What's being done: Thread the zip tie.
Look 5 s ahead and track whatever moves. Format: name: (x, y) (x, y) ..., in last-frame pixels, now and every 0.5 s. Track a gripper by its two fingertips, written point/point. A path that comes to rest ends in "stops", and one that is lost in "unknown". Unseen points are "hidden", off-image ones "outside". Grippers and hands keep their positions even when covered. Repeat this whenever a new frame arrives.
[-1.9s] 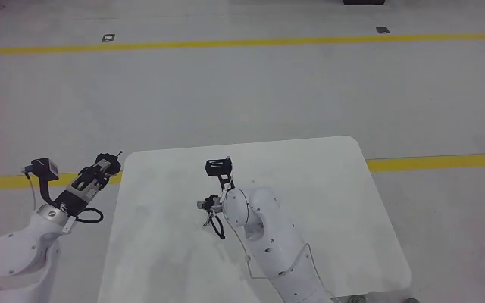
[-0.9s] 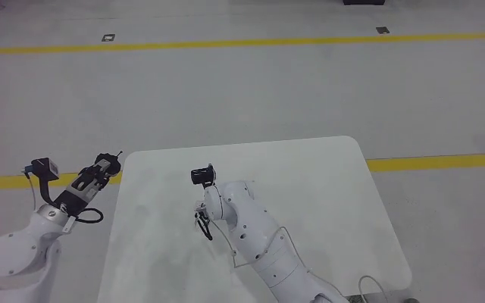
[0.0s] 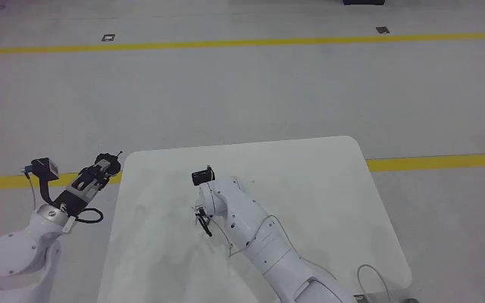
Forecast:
robot's right gripper: (202, 216)/(224, 210) (195, 218)/(215, 213) (199, 219)/(217, 214) (208, 217)/(227, 212) (213, 218)/(231, 213) (216, 214)/(229, 211) (216, 214)/(226, 211) (220, 213)/(221, 213) (220, 212)/(221, 212) (218, 211)/(219, 211) (221, 205)/(222, 205)

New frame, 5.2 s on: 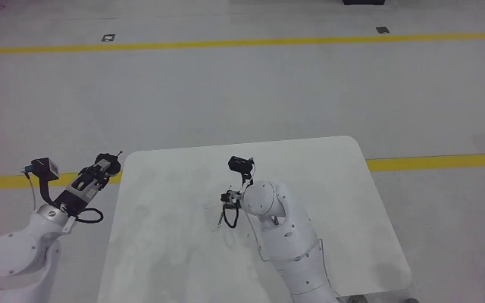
black zip tie: (109, 164) (109, 164) (109, 164) (109, 164) (110, 165) (117, 170) (140, 187) (154, 195) (162, 198) stops
black zip tie: (227, 198) (233, 192) (237, 187) (250, 172) (251, 170) (250, 164) (246, 164) (242, 161) (231, 165) (225, 168) (225, 168)
robot's left gripper: (115, 156)/(115, 156) (115, 156)/(115, 156) (115, 156)/(115, 156) (115, 156)/(115, 156) (115, 156)/(115, 156) (122, 161)/(122, 160) (146, 181)/(146, 181) (159, 188)/(159, 187) (170, 191)/(170, 191) stops
robot's right gripper: (223, 200)/(223, 200) (229, 193)/(230, 193) (233, 183)/(233, 183) (245, 170)/(246, 170) (246, 169)/(246, 169) (246, 160)/(246, 160) (242, 162)/(242, 162) (237, 159)/(237, 159) (222, 165)/(222, 165) stops

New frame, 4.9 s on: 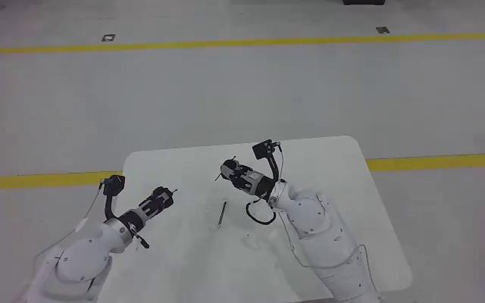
black zip tie: (164, 198) (171, 196) (177, 198) stops
black zip tie: (225, 168) (225, 168) (225, 168) (225, 168) (223, 165) (220, 165) (220, 165) (220, 165) (218, 166) (209, 173) (204, 178)
robot's left gripper: (170, 191)/(170, 191) (176, 190)/(176, 190) (183, 193)/(183, 193) stops
robot's right gripper: (220, 167)/(221, 166) (220, 167)/(221, 166) (220, 167)/(221, 166) (220, 167)/(221, 166) (217, 162)/(217, 162) (215, 162)/(216, 162) (215, 162)/(216, 162) (215, 162)/(216, 162) (214, 163)/(214, 163) (201, 174)/(202, 174) (200, 178)/(201, 177)

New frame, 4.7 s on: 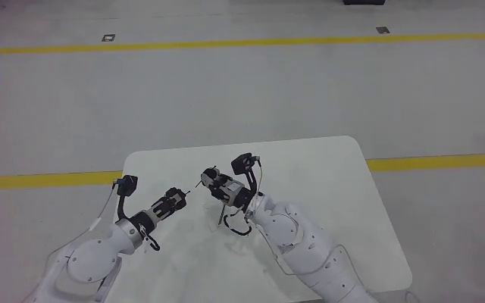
black zip tie: (205, 176) (204, 180) (202, 181) (201, 182) (199, 183) (196, 184) (196, 184) (195, 186) stops
robot's right gripper: (201, 174)/(202, 174) (199, 178)/(199, 178) (198, 178)/(198, 178) (195, 178)/(196, 178) (196, 178)/(196, 178) (193, 180)/(193, 180) (192, 179)/(193, 178) (192, 183)/(192, 182) (190, 183)/(191, 183) (191, 185)/(191, 185) (194, 183)/(195, 183)

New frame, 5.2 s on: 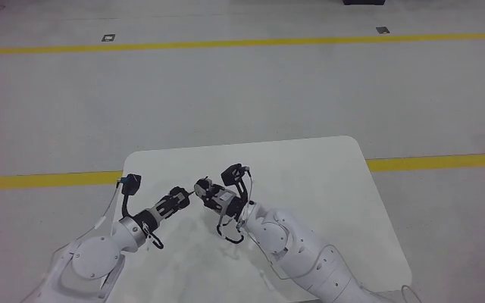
black zip tie: (181, 198) (182, 197) (179, 196) (181, 193) (189, 191) (193, 190) (189, 182) (185, 175) (180, 175) (179, 179) (182, 184)
black zip tie: (197, 189) (195, 191) (199, 188) (198, 184) (205, 178) (209, 175) (196, 162) (185, 152) (176, 153) (173, 159) (175, 164)
robot's left gripper: (187, 192)/(187, 192) (188, 191)/(189, 191) (185, 190)/(186, 190) (185, 187)/(185, 187) (197, 184)/(197, 184) (200, 182)/(200, 182) (194, 171)/(194, 171) (189, 166)/(189, 166) (183, 167)/(182, 167) (185, 171)/(185, 171) (188, 178)/(188, 178)
robot's right gripper: (194, 185)/(195, 184) (192, 188)/(192, 188) (194, 186)/(199, 183) (192, 193)/(212, 179) (210, 196)/(237, 177) (213, 193)/(241, 176) (220, 192)/(249, 170) (224, 190)/(257, 160) (224, 188)/(262, 153) (216, 186)/(259, 148) (208, 181)/(253, 137)

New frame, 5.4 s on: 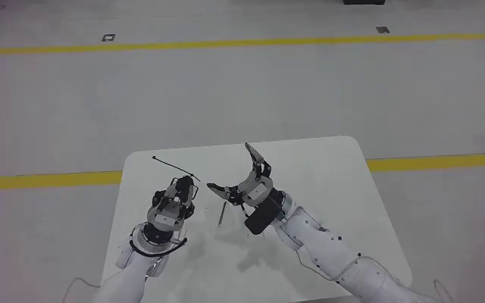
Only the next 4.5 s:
black zip tie: (184, 188) (187, 186) (190, 184) (191, 184) (192, 183) (192, 182) (191, 179) (190, 179) stops
black zip tie: (177, 168) (181, 168) (186, 168) (190, 166) (191, 166) (195, 167) (202, 168) (207, 173) (207, 177) (206, 179)
robot's left gripper: (188, 180)/(188, 180) (192, 177)/(192, 177) (195, 177)/(194, 177) (197, 176)/(197, 176) (199, 176)/(198, 176) (199, 176)/(198, 176) (195, 173)/(195, 173) (197, 172)/(196, 172) (194, 172)/(194, 172) (192, 172)/(191, 172)
robot's right gripper: (207, 186)/(251, 141) (206, 189)/(252, 141) (206, 178)/(233, 149) (202, 178)/(222, 154) (202, 174)/(213, 160) (206, 169)/(207, 168) (210, 171)/(210, 170) (213, 174)/(214, 173) (213, 178)/(213, 178) (212, 180)/(213, 180)

